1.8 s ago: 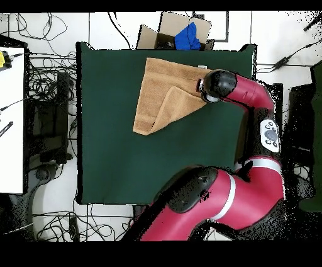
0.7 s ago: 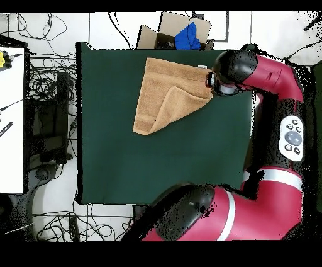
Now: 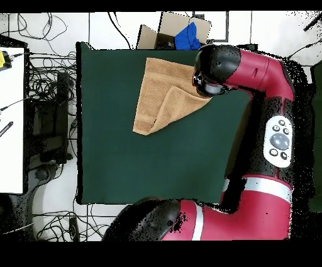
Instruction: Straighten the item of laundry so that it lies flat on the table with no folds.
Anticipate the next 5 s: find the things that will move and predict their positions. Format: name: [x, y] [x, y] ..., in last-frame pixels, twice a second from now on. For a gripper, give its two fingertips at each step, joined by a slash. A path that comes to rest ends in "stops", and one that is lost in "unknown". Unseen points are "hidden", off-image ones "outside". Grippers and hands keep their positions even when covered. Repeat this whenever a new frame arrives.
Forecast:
gripper: [206, 84]/[217, 86] [197, 91]/[208, 94] [194, 95]/[204, 98] [173, 96]/[184, 99] [162, 94]/[172, 98] [168, 93]/[178, 97] [175, 90]/[183, 96] [187, 90]/[194, 97] [180, 87]/[188, 94] [155, 81]/[162, 90] [177, 82]/[182, 92]

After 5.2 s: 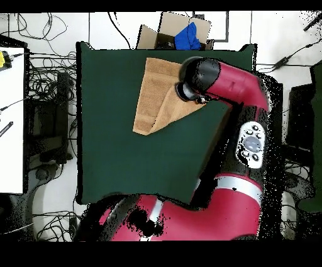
gripper: [201, 90]/[207, 98] [218, 93]/[227, 98] [210, 90]/[220, 94] [198, 92]/[208, 96] [190, 98]/[199, 100] [179, 100]/[188, 102] [173, 99]/[183, 100] [165, 83]/[176, 88] [171, 68]/[179, 76] [184, 75]/[192, 82] [181, 83]/[188, 91]

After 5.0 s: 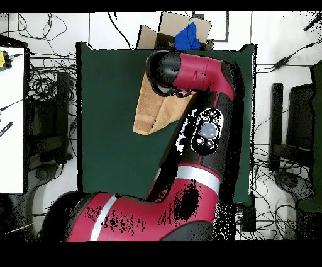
gripper: [181, 83]/[188, 91] [177, 81]/[182, 90] [177, 76]/[182, 85] [177, 78]/[181, 87] [169, 86]/[173, 94] [161, 92]/[165, 100] [162, 94]/[166, 102] [163, 93]/[167, 101] [165, 92]/[169, 101] [168, 91]/[172, 99] [169, 92]/[173, 101]

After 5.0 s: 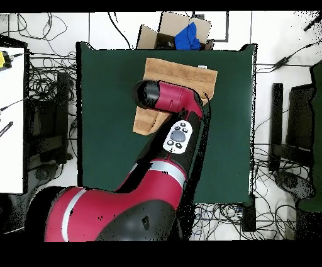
gripper: [169, 92]/[173, 101] [172, 97]/[175, 105] [177, 101]/[180, 109] [177, 103]/[180, 110] [178, 107]/[178, 107] [178, 107]/[178, 107] [184, 108]/[184, 108] [197, 109]/[197, 109] [195, 105]/[195, 105] [193, 103]/[193, 103] [194, 102]/[194, 103]

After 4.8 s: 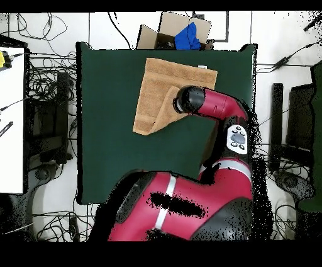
gripper: [193, 103]/[193, 103] [191, 98]/[196, 105] [188, 95]/[193, 103] [183, 91]/[188, 99] [186, 88]/[191, 97] [188, 91]/[193, 99] [184, 92]/[189, 100] [182, 91]/[187, 98] [182, 90]/[187, 97] [181, 97]/[186, 105] [177, 117]/[182, 124]

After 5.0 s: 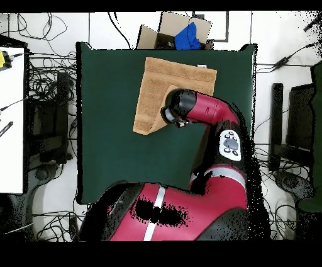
gripper: [177, 115]/[182, 123] [175, 126]/[179, 134] [176, 123]/[180, 131] [176, 114]/[181, 122] [177, 105]/[183, 113] [177, 99]/[182, 108] [177, 90]/[183, 98] [178, 87]/[184, 94] [181, 85]/[188, 92] stops

